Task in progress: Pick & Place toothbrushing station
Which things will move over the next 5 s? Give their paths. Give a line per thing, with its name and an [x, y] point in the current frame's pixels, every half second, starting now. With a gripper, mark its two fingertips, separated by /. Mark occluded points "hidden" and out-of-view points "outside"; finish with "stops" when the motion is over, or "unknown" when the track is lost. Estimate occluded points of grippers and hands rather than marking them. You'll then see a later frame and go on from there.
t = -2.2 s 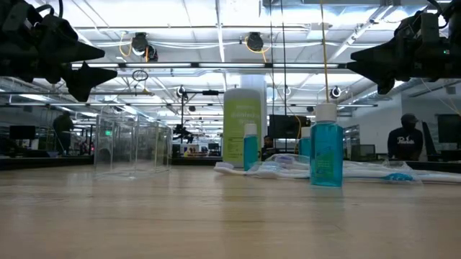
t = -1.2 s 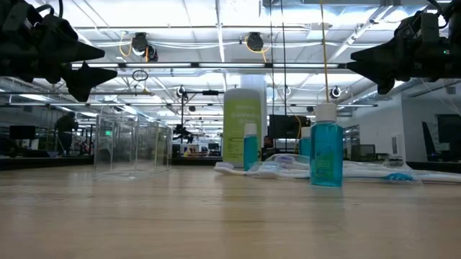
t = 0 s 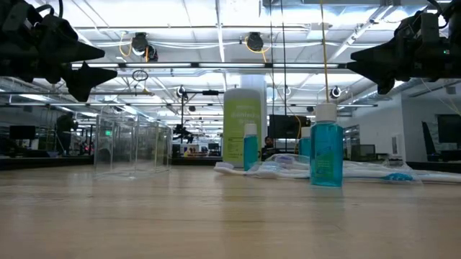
robot's right gripper: [352, 63]/[348, 70] [352, 63]/[348, 70] [352, 63]/[348, 70] [352, 55]/[348, 63] [347, 94]/[343, 103] [363, 166]/[361, 164] [354, 161]/[353, 157] [340, 141]/[339, 140] [311, 143]/[308, 138] [289, 165]/[288, 158] [290, 168]/[289, 163]

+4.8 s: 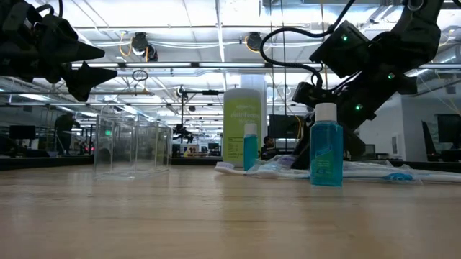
wrapped purple toothbrush: [324, 163] [324, 163] [324, 145] [298, 104] [293, 83] [293, 68] [294, 53] [294, 53] [296, 53] [296, 50] [296, 45]
robot's left gripper: [117, 76]/[105, 57] [117, 76]/[105, 57] [117, 76]/[105, 57] [117, 76]/[105, 57] [117, 76]/[105, 57] [121, 55]/[109, 35] [132, 29]/[116, 6] [209, 15]/outside [257, 18]/[262, 1] [269, 13]/outside [269, 22]/[276, 4]
robot's right gripper: [290, 168]/[289, 163] [288, 165]/[288, 163] [280, 134]/[280, 134] [264, 84]/[264, 84] [257, 56]/[257, 57] [257, 19]/[257, 20] [257, 18]/[257, 19] [257, 19]/[257, 21] [259, 13]/[259, 14] [259, 14]/[259, 15] [260, 2]/[259, 4]

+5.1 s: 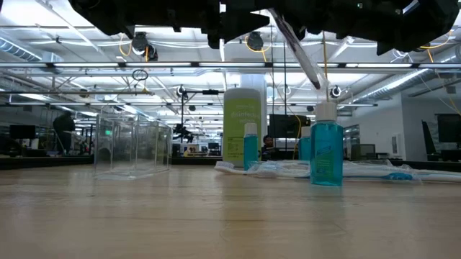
wrapped purple toothbrush: [296, 44] [294, 36] [293, 36] [292, 36] [289, 41] [263, 36] [218, 42] [173, 60] [152, 84] [148, 108] [149, 116]
robot's left gripper: [269, 21]/[276, 3] [271, 16]/outside [271, 21]/[278, 1] [275, 11]/[277, 5] [276, 10]/[276, 10] [266, 11]/[266, 11] [182, 31]/[182, 31] [156, 61]/[156, 61] [146, 76]/[146, 76] [148, 103]/[148, 103] [149, 109]/[149, 108]
robot's right gripper: outside outside outside outside outside [301, 1]/[293, 18] [326, 21]/[319, 36] stops

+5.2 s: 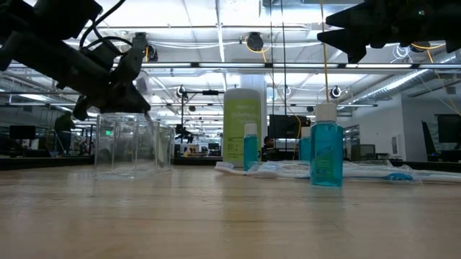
wrapped purple toothbrush: [150, 119] [146, 119] [140, 119] stops
wrapped purple toothbrush: [335, 166] [335, 166] [335, 166] [335, 166] [335, 166] [334, 166] [324, 149] [312, 127] [301, 101] [295, 53] [300, 39]
robot's left gripper: [148, 110]/[151, 108] [147, 102]/[158, 93] [142, 76]/[153, 66] [146, 62]/[155, 50] [146, 63]/[155, 50] [146, 63]/[155, 50] [146, 65]/[155, 53] [146, 65]/[155, 53] [146, 65]/[155, 53] [157, 30]/[161, 15] [218, 16]/[227, 2]
robot's right gripper: [326, 20]/[319, 35] [326, 20]/[319, 35] [324, 26]/[317, 40] [328, 85]/[321, 92] [325, 154]/[321, 150] [324, 175]/[320, 171] [322, 170]/[321, 168] [317, 155]/[316, 154] [305, 97]/[305, 98] [295, 54]/[295, 54] [300, 21]/[300, 21]

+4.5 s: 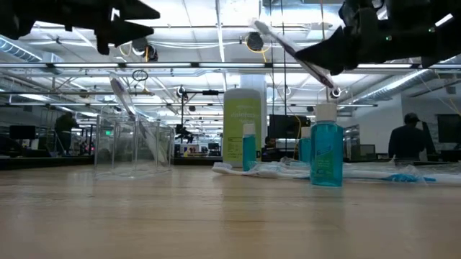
wrapped purple toothbrush: [295, 53] [300, 39] [305, 24] [303, 23] [302, 22] [264, 34] [218, 49] [171, 63] [154, 76] [147, 94] [148, 115]
robot's left gripper: [157, 30]/[161, 15] [218, 16]/[227, 2] [273, 8]/outside [278, 6]/outside [282, 1]/outside outside outside [161, 38]/[162, 38] [150, 57]/[150, 57] [144, 73]/[144, 73] [149, 99]/[149, 98]
robot's right gripper: [295, 54]/[295, 54] [300, 21]/[300, 21] [300, 23]/[299, 24] [298, 22]/[298, 22] [298, 21]/[298, 22] [298, 25]/[297, 28] [312, 16]/[306, 30] [314, 19]/[308, 33] stops

